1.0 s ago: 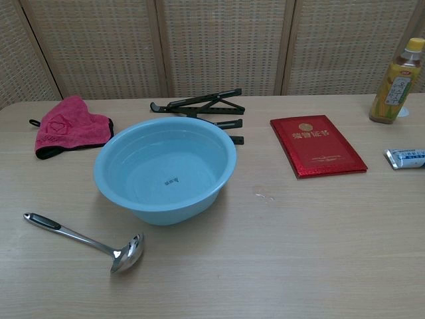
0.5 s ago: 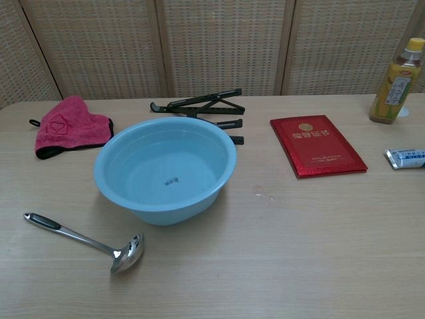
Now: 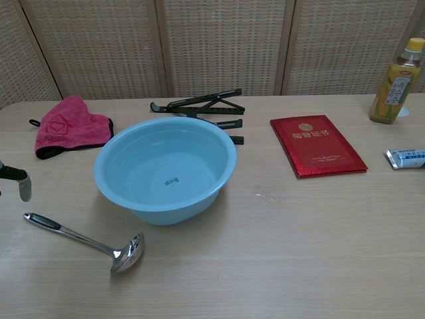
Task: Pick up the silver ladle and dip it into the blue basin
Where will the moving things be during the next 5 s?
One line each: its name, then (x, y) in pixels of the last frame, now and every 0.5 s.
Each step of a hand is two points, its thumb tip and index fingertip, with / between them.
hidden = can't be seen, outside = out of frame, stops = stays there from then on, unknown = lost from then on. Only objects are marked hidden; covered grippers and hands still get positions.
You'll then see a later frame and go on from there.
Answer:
silver ladle: (89, 243) (89, 243) (89, 243) (89, 243) (87, 246) (85, 244) (87, 223) (123, 161) (143, 144) (156, 159) (159, 162)
five-fingered robot hand: (0, 219)/(26, 200) (39, 227)/(52, 213) (52, 229)/(61, 221) (58, 233)/(67, 226) (61, 233)/(69, 227) (60, 220)/(67, 216) (60, 195)/(68, 191) (93, 136)/(99, 133) (114, 120)/(120, 118) (131, 132)/(137, 130) (135, 134)/(141, 132)

